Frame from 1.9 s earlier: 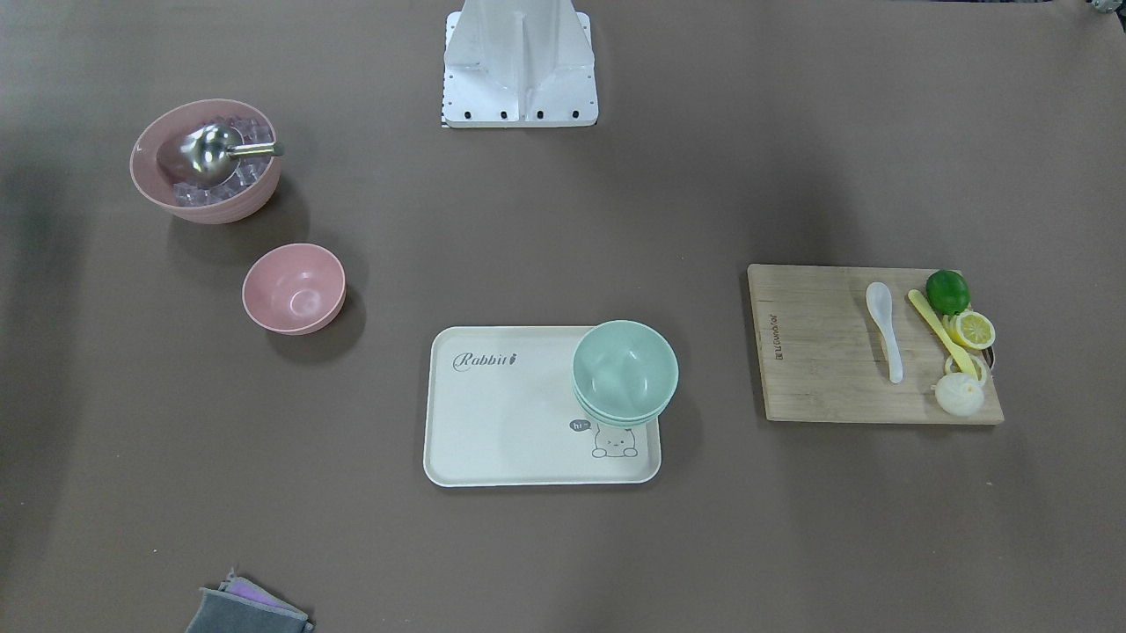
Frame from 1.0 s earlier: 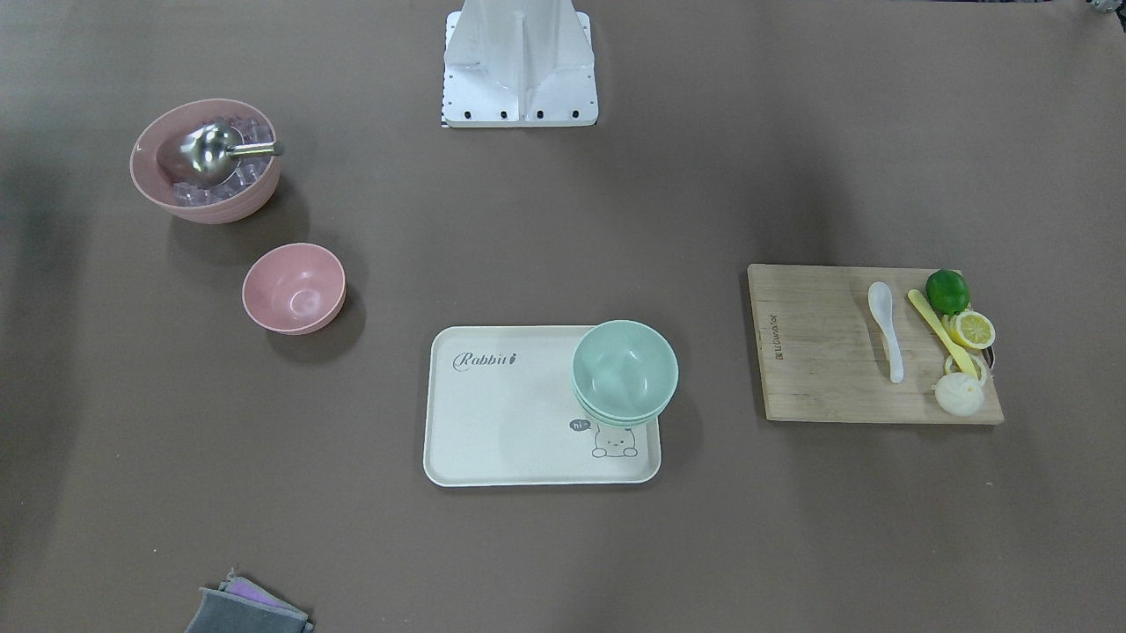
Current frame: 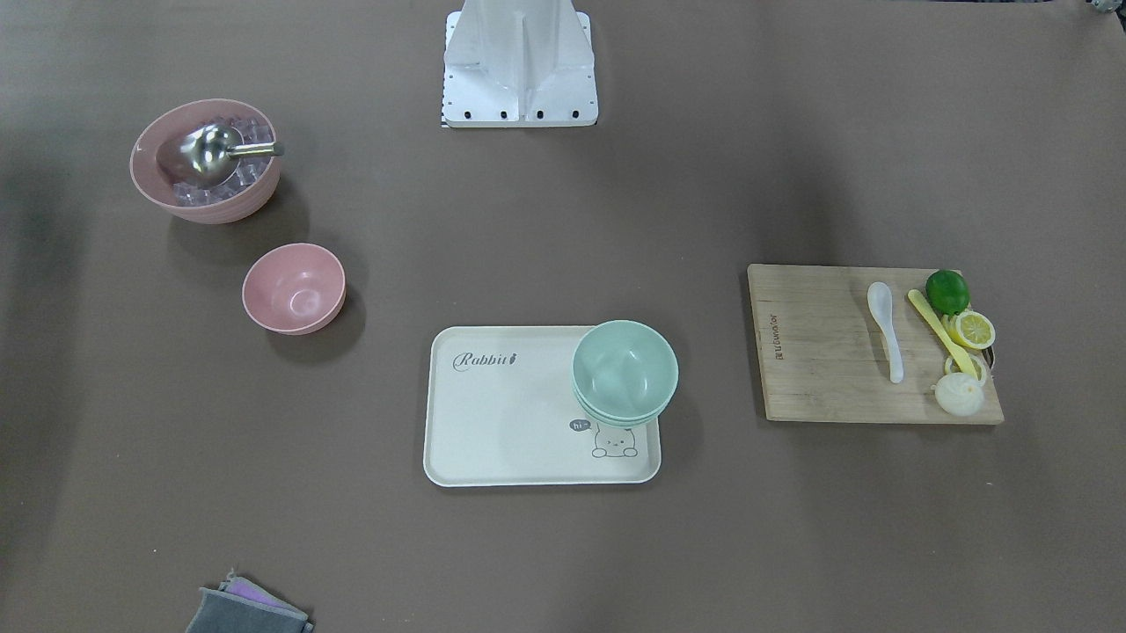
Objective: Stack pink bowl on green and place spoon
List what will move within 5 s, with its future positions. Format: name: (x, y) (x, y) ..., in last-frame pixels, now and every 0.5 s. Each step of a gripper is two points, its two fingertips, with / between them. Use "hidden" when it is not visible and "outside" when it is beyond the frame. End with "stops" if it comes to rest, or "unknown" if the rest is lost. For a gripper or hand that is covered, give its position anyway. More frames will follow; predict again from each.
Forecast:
robot's left gripper: outside outside outside outside outside outside outside outside outside/(1123, 314) outside/(1117, 315) outside/(1113, 316)
robot's right gripper: outside outside outside outside outside outside outside (102, 357)/(25, 383) (250, 334)/(190, 367) (284, 312)/(232, 341) (277, 314)/(249, 330)

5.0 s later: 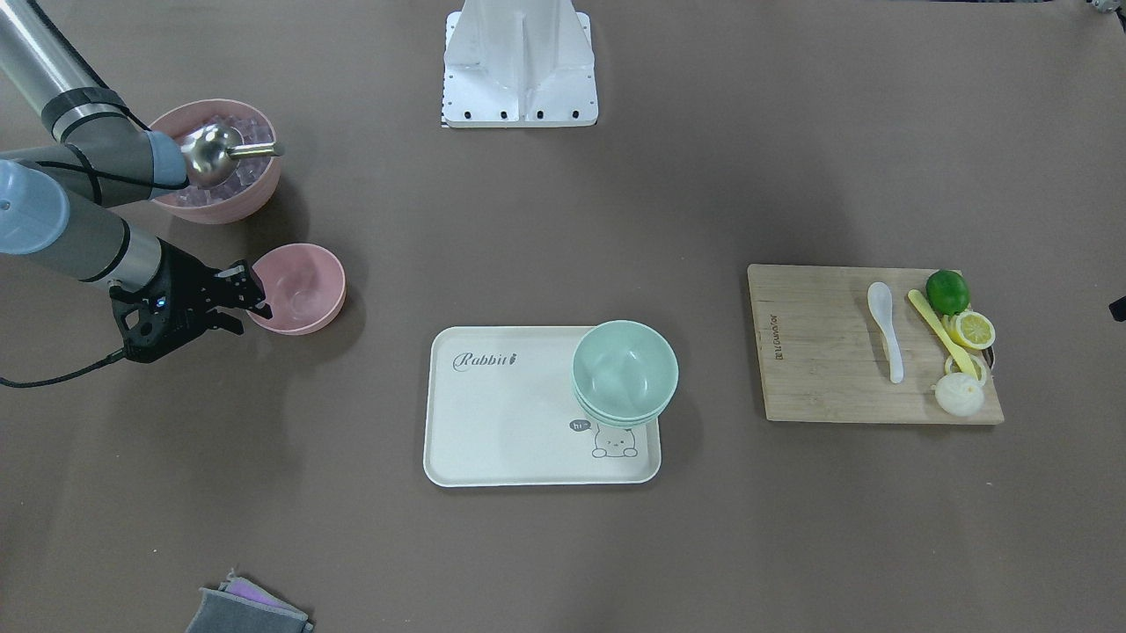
small pink bowl: (296, 288) (307, 299) (319, 309) (330, 320) (342, 321) (352, 321) (360, 321) (369, 319) (383, 318) (394, 315) (402, 311)
robot's left gripper: outside/(1113, 316) outside/(1091, 327) (1031, 365)/(969, 350) (980, 371)/(919, 363) (949, 362)/(896, 361) (927, 355)/(875, 354) (913, 348)/(869, 347) (907, 344)/(871, 343) stops
robot's right gripper: (279, 313)/(246, 331) (266, 319)/(264, 320) (266, 331)/(264, 332) (292, 341)/(289, 342) (306, 342)/(304, 343) (315, 343)/(312, 344) (320, 344)/(318, 345) (327, 342)/(325, 343) (337, 339)/(334, 340) (359, 338)/(356, 339) (366, 336)/(363, 337)

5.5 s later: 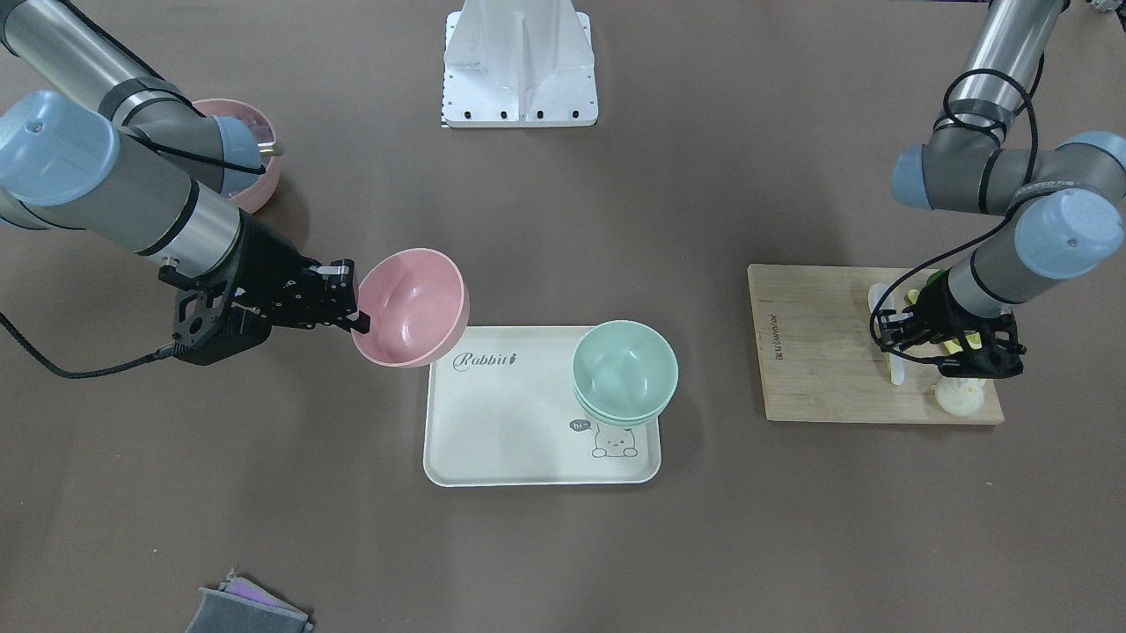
small pink bowl: (410, 308) (458, 299) (519, 301) (579, 330) (603, 342) (619, 349) (625, 352) (626, 353) (626, 353) (627, 359) (628, 365)
white spoon: (887, 327) (896, 313) (905, 301) stops
robot's left gripper: (893, 345)/(882, 345) (892, 339)/(882, 339) (911, 322)/(901, 321) stops
robot's right gripper: (371, 330)/(368, 331) (396, 316)/(393, 316) (476, 320)/(474, 321) (538, 346)/(535, 346) (561, 361)/(558, 362) (582, 364)/(580, 365) (582, 369)/(579, 369) (583, 369)/(580, 369) (585, 367)/(582, 368) (586, 367)/(584, 367) (599, 365)/(570, 369)

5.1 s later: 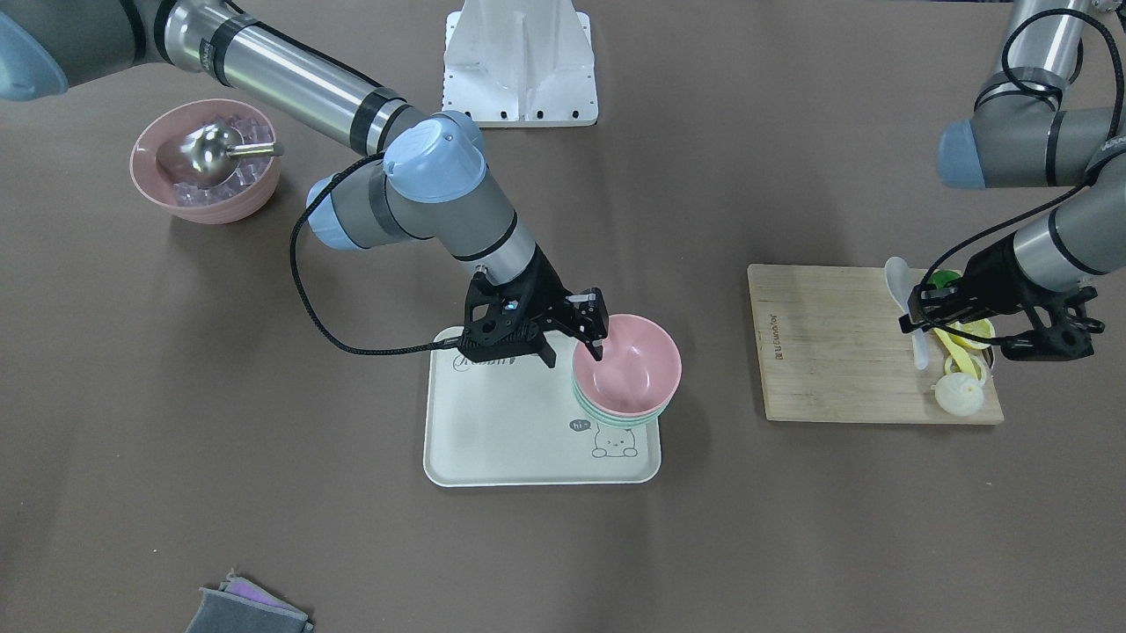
white spoon: (908, 306) (848, 311) (787, 316) (725, 333) (662, 361) (633, 376) (629, 381) stops
robot's left gripper: (912, 327)/(902, 326) (883, 339)/(872, 338) (816, 342)/(804, 340) (703, 362)/(692, 359) (648, 394)/(636, 391) (647, 388)/(626, 383) (718, 369)/(656, 351) (913, 375)/(846, 354) (1093, 353)/(1020, 333) outside/(1076, 314) outside
robot's right gripper: (604, 363)/(564, 369) (606, 361)/(540, 372) (528, 358)/(465, 372) (452, 353)/(391, 369) (416, 352)/(356, 369) (412, 353)/(352, 370) (337, 378)/(275, 391) (115, 394)/(48, 404) outside outside outside

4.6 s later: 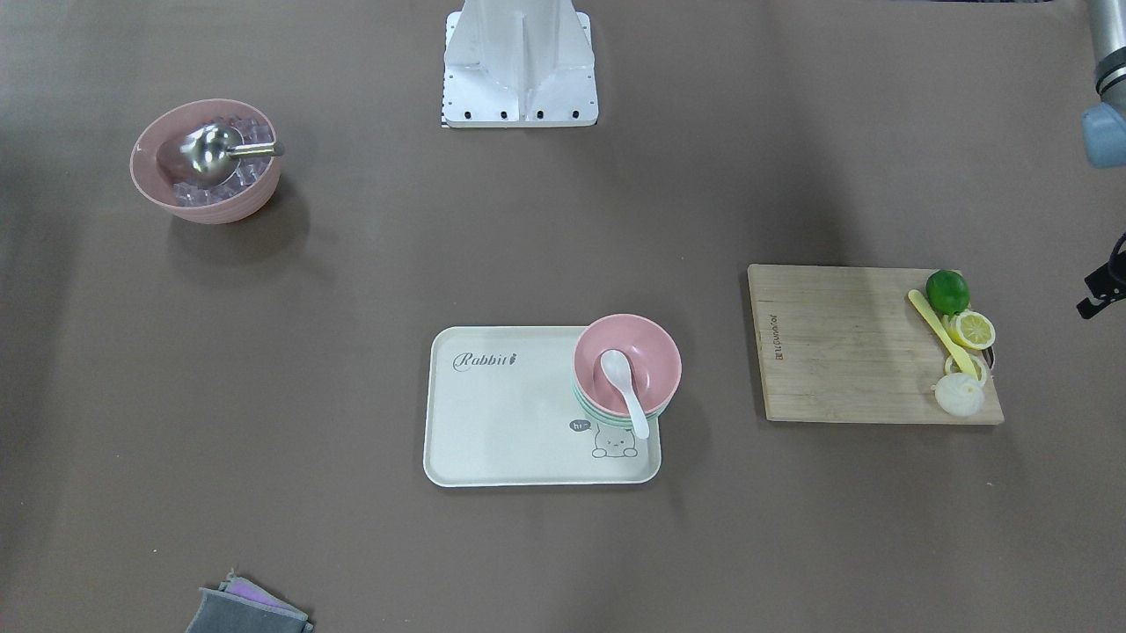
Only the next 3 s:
robot's left gripper: outside/(1083, 313) outside outside outside stops

